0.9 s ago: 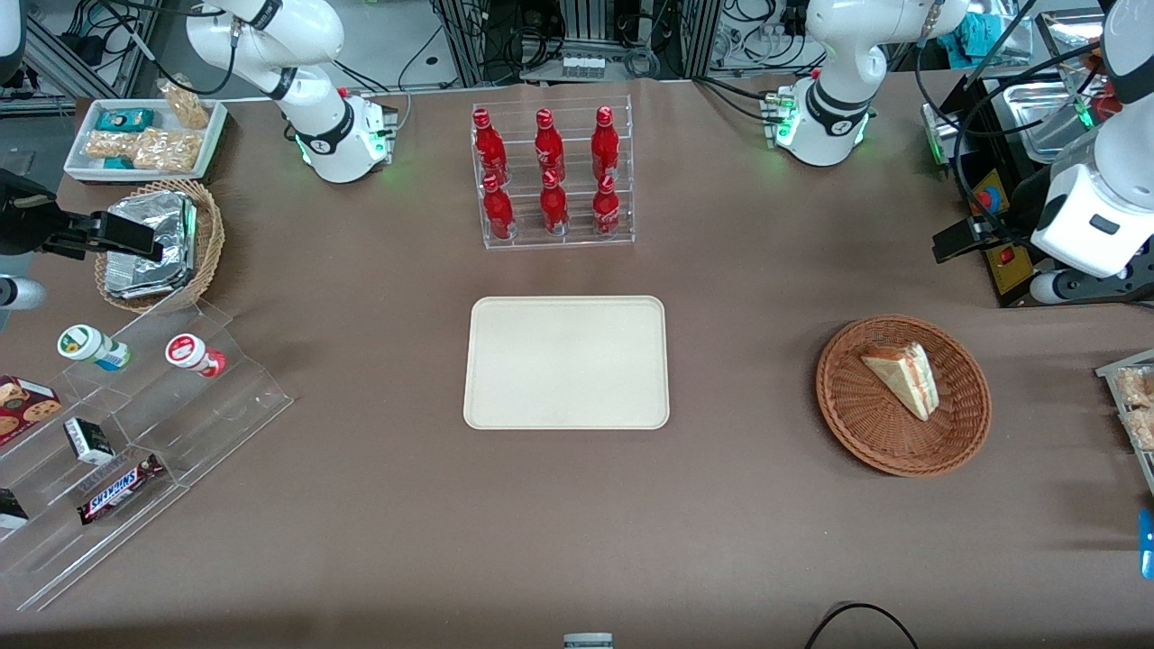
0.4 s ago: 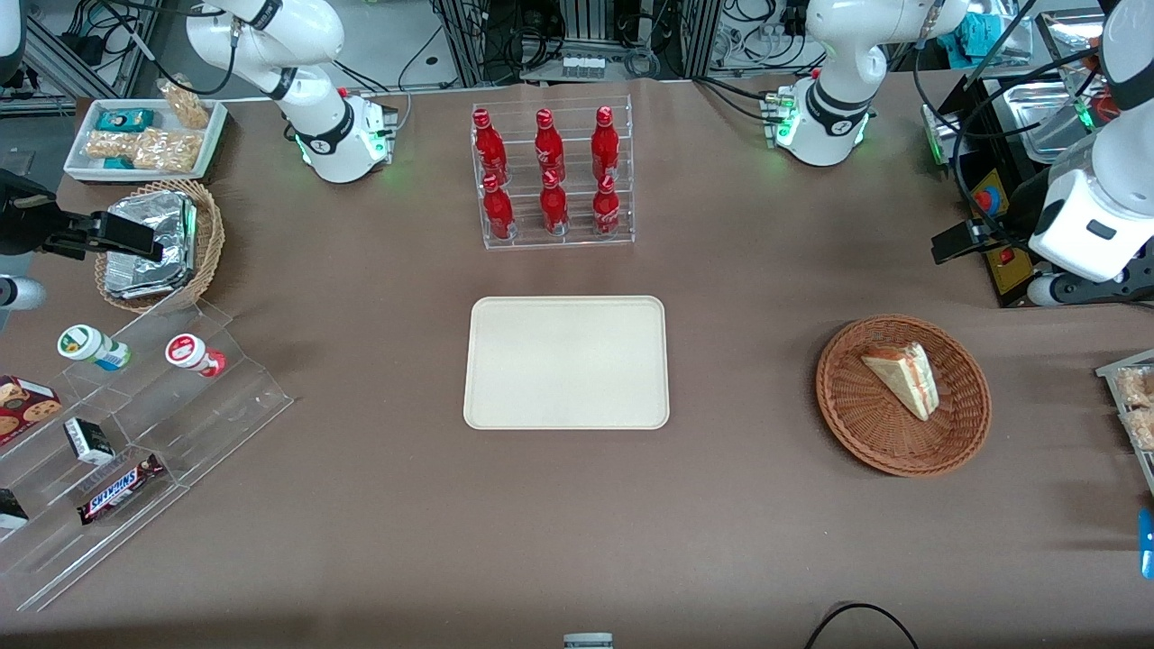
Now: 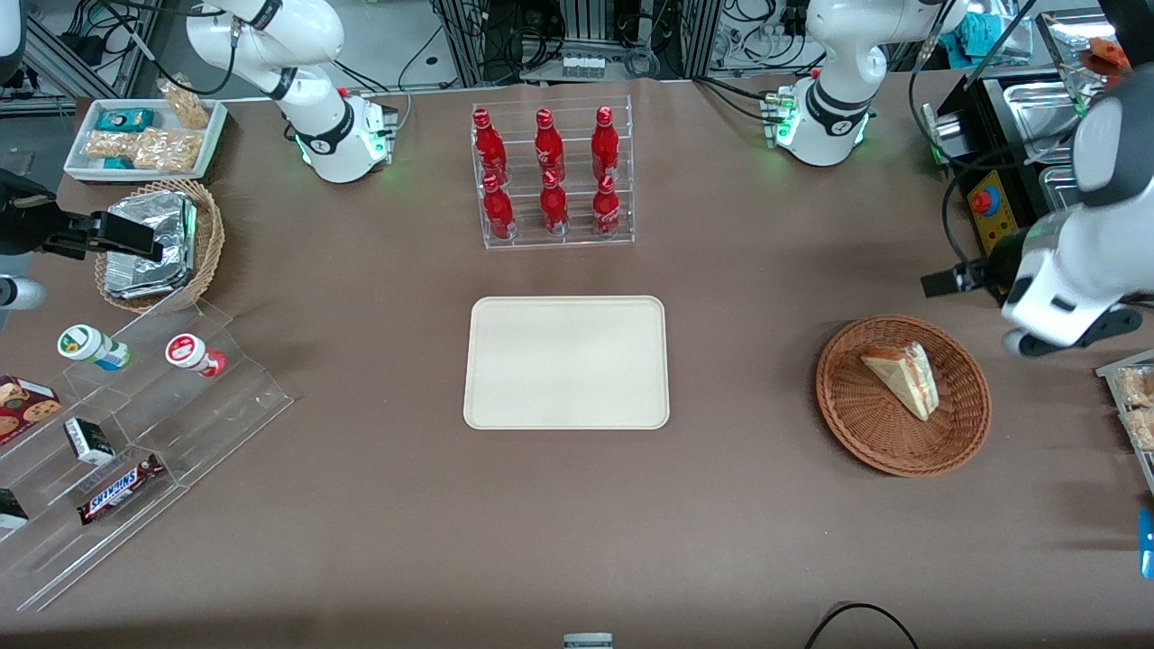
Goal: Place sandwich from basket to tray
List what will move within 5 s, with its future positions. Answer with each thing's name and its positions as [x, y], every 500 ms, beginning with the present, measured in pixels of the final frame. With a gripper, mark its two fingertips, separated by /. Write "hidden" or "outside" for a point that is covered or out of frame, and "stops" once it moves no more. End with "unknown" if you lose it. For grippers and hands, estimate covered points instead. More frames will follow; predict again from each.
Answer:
triangular sandwich: [905, 379] [905, 379] [905, 379] [905, 379] [905, 381] [893, 385] [816, 378] [709, 367] [602, 355] [582, 346] [575, 341]
gripper: [929, 283]/[993, 264] [910, 345]/[962, 325] [881, 366]/[925, 346] [882, 366]/[922, 347] [891, 364]/[907, 356] [897, 367]/[907, 362] [804, 338]/[816, 336] [675, 324]/[687, 324] [592, 323]/[608, 324] [558, 311]/[581, 312] [546, 311]/[593, 314]

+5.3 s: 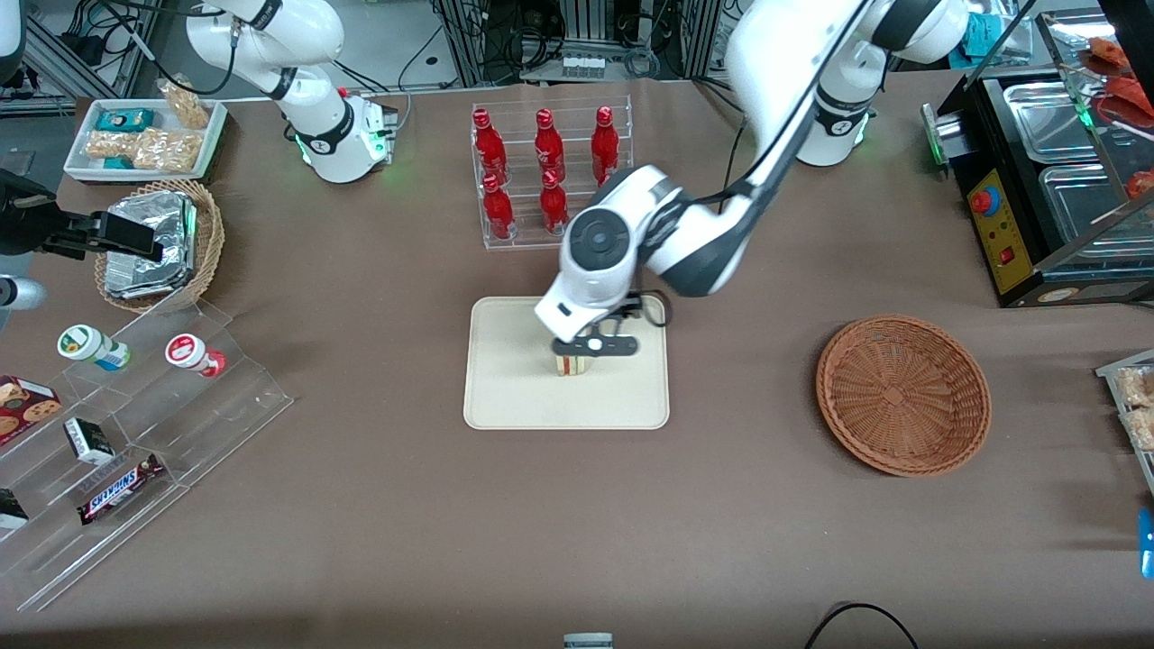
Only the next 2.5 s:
gripper: [568, 320]/[620, 319] [716, 294]/[778, 290] [887, 229]/[957, 219] [932, 192]/[1006, 177] [928, 208]/[1001, 194] [939, 207]/[1012, 192]

